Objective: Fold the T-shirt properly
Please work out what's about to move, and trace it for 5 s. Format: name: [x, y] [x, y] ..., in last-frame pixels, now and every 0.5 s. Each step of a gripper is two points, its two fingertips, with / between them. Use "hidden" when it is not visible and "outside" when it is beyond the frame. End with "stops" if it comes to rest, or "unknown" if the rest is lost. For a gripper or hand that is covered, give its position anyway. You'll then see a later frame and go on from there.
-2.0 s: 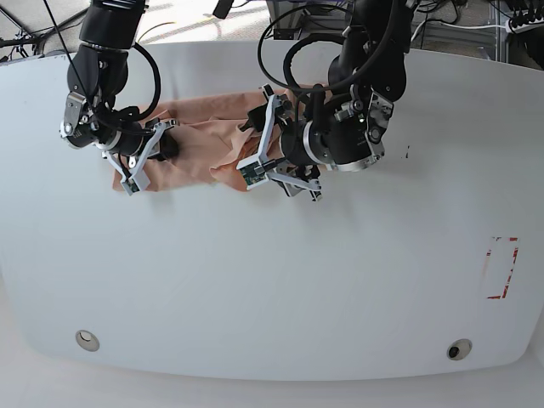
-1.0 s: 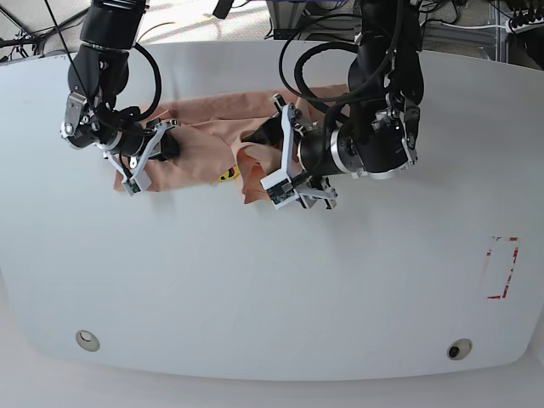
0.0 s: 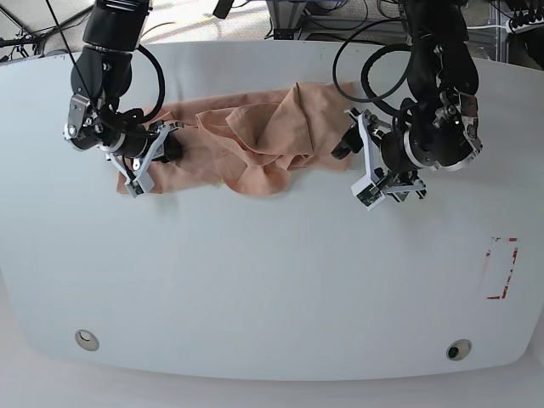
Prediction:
peach T-shirt: [237, 139] [237, 139] [237, 139] [237, 139] [238, 138] [239, 138] [241, 133] [246, 132] [260, 138] [275, 150] [277, 151]
robot's left gripper: [350, 183]/[328, 159] [346, 180]/[327, 155] [276, 155]/[265, 125] [225, 160]/[217, 126] [287, 166]/[277, 135] [232, 155]/[229, 124] [203, 167]/[200, 132] [318, 146]/[308, 116] [340, 160]/[328, 132] [396, 194]/[383, 166] [413, 189]/[395, 163]
robot's right gripper: [177, 157]/[172, 159] [177, 158]/[173, 159] [178, 158]/[173, 160] [179, 158]/[174, 160] [179, 161]/[174, 162] [182, 161]/[177, 162] [184, 161]/[179, 162] [184, 161]/[180, 163] [185, 167]/[172, 170] [183, 169]/[171, 171] [188, 177]/[176, 179]

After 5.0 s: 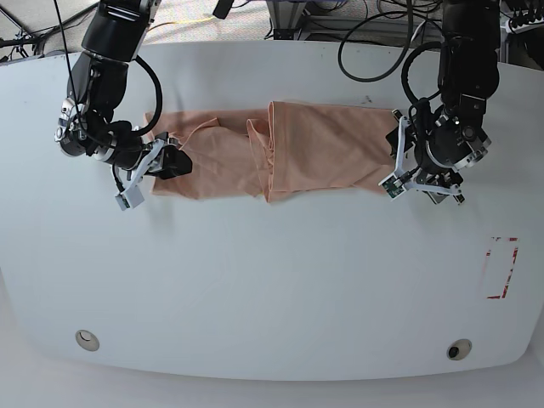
robot's left gripper: [413, 189]/[395, 163] [389, 183]/[367, 160] [370, 164]/[349, 143] [411, 180]/[390, 157] [376, 206]/[352, 184] [363, 190]/[342, 166] [432, 203]/[408, 184] [493, 203]/[466, 191] [513, 177]/[486, 167] [542, 155]/[516, 148] [540, 140]/[513, 134]
robot's right gripper: [188, 177]/[176, 179] [185, 175]/[173, 177] [190, 166]/[178, 168] [185, 170]/[174, 171] [186, 166]/[175, 167] [187, 167]/[175, 168] [180, 167]/[163, 172] [241, 165]/[214, 184] [304, 125]/[288, 158] [341, 94]/[335, 130] [336, 94]/[332, 122]

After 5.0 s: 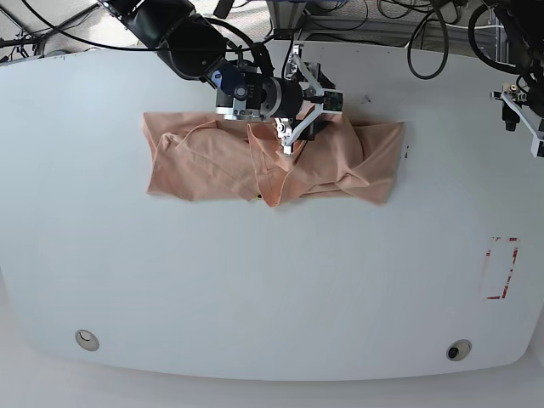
peach T-shirt: [277, 157] [276, 157] [276, 157] [275, 158] [273, 158] [270, 157] [269, 157] [269, 157] [269, 157] [269, 157] [260, 160]
robot's left gripper: [540, 140]/[513, 134] [537, 141]/[510, 135] [536, 142]/[509, 136] [528, 151]/[501, 144] [520, 152]/[494, 144] [506, 155]/[479, 145] [506, 155]/[479, 145] [506, 155]/[479, 145] [506, 155]/[479, 145] [506, 155]/[479, 145] [495, 156]/[469, 145]
robot's right gripper: [336, 94]/[332, 122] [338, 97]/[334, 124] [335, 108]/[334, 113] [333, 116]/[333, 117] [295, 150]/[295, 151] [288, 117]/[276, 138] [277, 173]/[256, 195] [288, 169]/[265, 190] [296, 176]/[273, 196] [293, 187]/[292, 188] [263, 192]/[262, 192]

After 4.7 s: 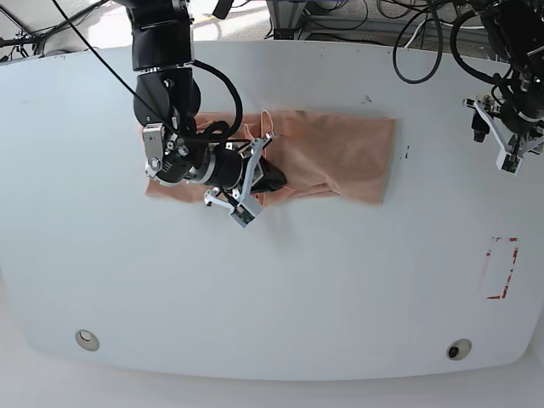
peach T-shirt: [269, 157] [254, 162] [244, 164] [241, 164] [233, 165] [225, 167] stops
robot's left gripper: [506, 155]/[479, 145] [482, 159]/[456, 146] [382, 218]/[361, 204] [343, 182]/[341, 181] [337, 181]/[335, 180] [340, 181]/[338, 180] [343, 178]/[341, 177] [343, 178]/[341, 177] [346, 177]/[345, 175] [346, 174]/[344, 173] [339, 169]/[337, 168]
robot's right gripper: [286, 186]/[285, 187] [249, 197]/[248, 198] [250, 197]/[249, 197] [248, 198]/[247, 198] [231, 203]/[231, 203] [203, 203]/[202, 203] [133, 202]/[106, 202] [102, 169]/[83, 161] [129, 167]/[112, 158] [154, 161]/[152, 160] [128, 179]/[126, 179]

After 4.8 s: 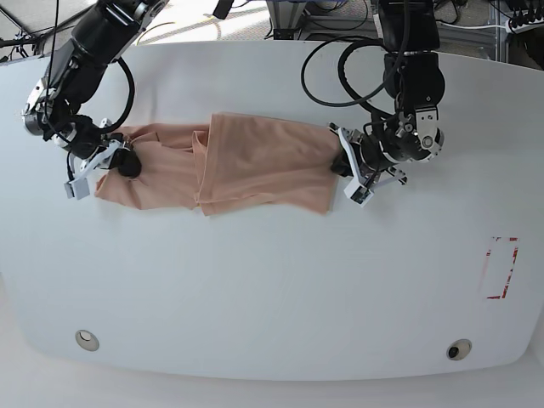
peach T-shirt: [219, 164] [236, 167] [253, 170] [261, 167] [266, 162] [267, 161] [265, 161] [265, 161] [268, 165] stops
robot's left gripper: [342, 170]/[340, 169] [326, 168]/[324, 167] [315, 167]/[313, 166] [317, 168]/[313, 165] [363, 178]/[343, 170] [450, 195]/[429, 189] [488, 159]/[468, 154] [486, 154]/[466, 149] [486, 154]/[466, 149] [464, 147]/[444, 140] [400, 150]/[382, 135]
robot's right gripper: [135, 171]/[133, 171] [159, 203]/[156, 204] [240, 179]/[238, 181] [295, 160]/[267, 182] [270, 167]/[247, 186] [284, 161]/[267, 182] [334, 167]/[314, 205] [321, 178]/[315, 189] [326, 194]/[325, 197] [319, 216]/[317, 218] [317, 224]/[295, 247]

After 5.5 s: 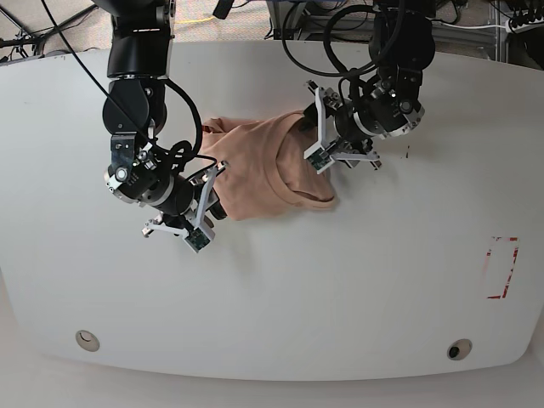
peach T-shirt: [266, 166] [267, 166] [272, 173] [299, 179] [317, 191] [320, 192] [330, 181] [337, 179] [337, 179] [347, 181] [392, 188]
robot's left gripper: [326, 155]/[310, 137] [300, 155]/[285, 136] [324, 181]/[310, 163] [367, 223]/[353, 206] [386, 244]/[370, 226] [339, 183]/[321, 165] [362, 157]/[344, 143] [389, 176]/[370, 160] [370, 204]/[338, 191] [354, 194]/[322, 187] [413, 197]/[384, 185]
robot's right gripper: [226, 222]/[213, 232] [224, 212]/[217, 217] [219, 192]/[213, 196] [235, 156]/[229, 160] [248, 164]/[242, 170] [261, 182]/[255, 188] [278, 173]/[272, 178] [277, 167]/[271, 173] [261, 169]/[255, 175] [233, 179]/[226, 184] [222, 182]/[215, 186]

